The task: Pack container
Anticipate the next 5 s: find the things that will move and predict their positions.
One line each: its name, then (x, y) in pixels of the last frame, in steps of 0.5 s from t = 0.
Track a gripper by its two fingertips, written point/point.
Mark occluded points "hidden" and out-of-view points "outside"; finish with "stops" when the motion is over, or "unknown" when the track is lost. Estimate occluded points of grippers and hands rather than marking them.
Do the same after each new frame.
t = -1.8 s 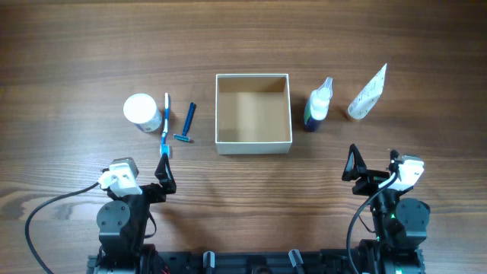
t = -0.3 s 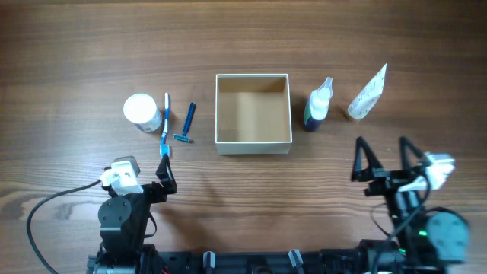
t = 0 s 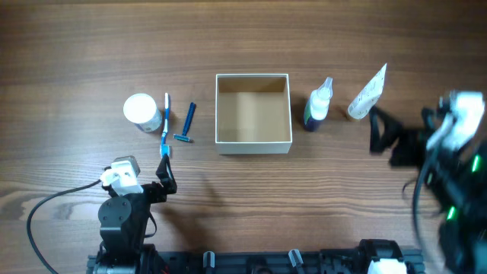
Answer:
pump bottle with blue liquid: (317, 106) (317, 106) (317, 106) (317, 106) (318, 105) (314, 99) (290, 95) (271, 98) (273, 95) (276, 91) (276, 91)
robot's right gripper: (374, 104)/(422, 105) (322, 69)/(362, 69) (310, 94)/(345, 98) (310, 103)/(334, 106) (317, 101)/(333, 103) (318, 99)/(331, 100) (295, 85)/(311, 83) (265, 91)/(279, 88) (261, 85)/(292, 82) (373, 62)/(411, 73) (375, 74)/(393, 81)

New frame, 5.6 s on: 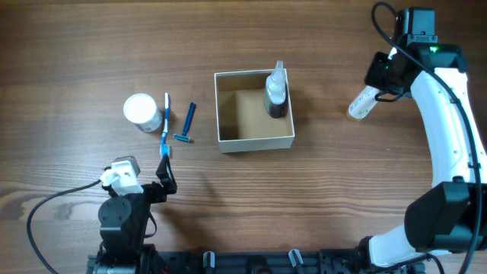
white squeeze tube: (368, 94) (340, 102) (308, 107) (282, 109) (278, 114) stops
robot's left gripper: (126, 162)/(164, 156) (126, 162)/(164, 156) (126, 162)/(164, 156) (126, 162)/(164, 156) (126, 162)/(164, 156) (126, 162)/(164, 156) (130, 158)/(168, 154) (111, 143)/(151, 130) (113, 92)/(153, 76) (123, 116)/(159, 102) (125, 112)/(153, 102)
robot's right gripper: (381, 80)/(382, 80) (377, 75)/(378, 75) (316, 91)/(317, 91) (289, 93)/(291, 93) (277, 100)/(306, 98) (371, 84)/(415, 99) (378, 96)/(420, 114) (374, 96)/(415, 114) stops

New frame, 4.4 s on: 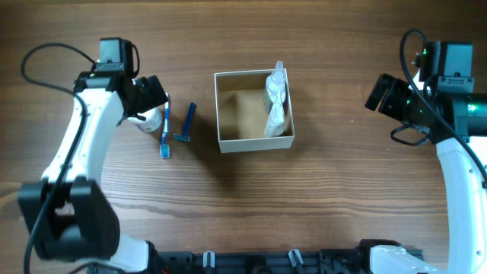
white round jar: (142, 113) (142, 113) (144, 114) (188, 102) (228, 97) (245, 104) stops
blue and white toothbrush: (165, 126) (165, 126) (165, 126) (165, 126) (165, 126) (165, 126) (165, 126) (165, 126) (167, 126) (162, 132) (198, 105)
robot's left gripper: (122, 113)/(158, 98) (124, 113)/(154, 102) (127, 115)/(154, 105) (147, 88)/(179, 79) (223, 91)/(255, 94) (228, 92)/(264, 97) (187, 85)/(231, 85) (144, 117)/(176, 111) (159, 125)/(178, 122) (163, 130)/(163, 130) (192, 90)/(192, 90)

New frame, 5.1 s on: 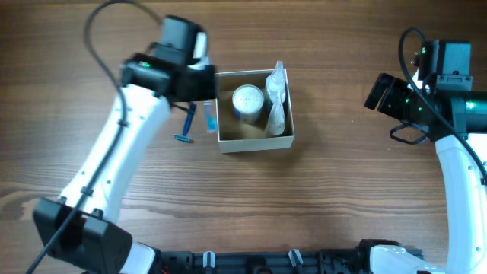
blue and white toothbrush: (208, 97) (231, 109) stops
blue razor: (186, 123) (186, 123) (186, 123) (186, 123) (186, 123) (184, 127) (203, 94) (231, 104) (234, 116) stops
robot's left gripper: (214, 85)/(214, 85) (234, 98)/(234, 98) (216, 107)/(235, 108) (161, 99)/(188, 95) (174, 115)/(194, 115) (184, 125)/(184, 125) (206, 88)/(206, 88) (229, 97)/(234, 97) (198, 101)/(220, 101) (103, 105)/(148, 89) (101, 106)/(146, 89)

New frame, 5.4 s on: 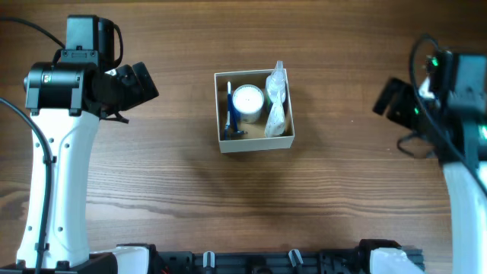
robot's left gripper: (101, 106)/(146, 89) (101, 106)/(146, 89) (101, 106)/(146, 89) (101, 106)/(146, 89) (101, 106)/(146, 89) (96, 105)/(143, 87) (94, 125)/(138, 109) (124, 164)/(160, 153) (128, 169)/(163, 159) stops
robot's right gripper: (384, 95)/(427, 115) (391, 129)/(430, 149) (360, 157)/(398, 166) (355, 159)/(392, 167) stops

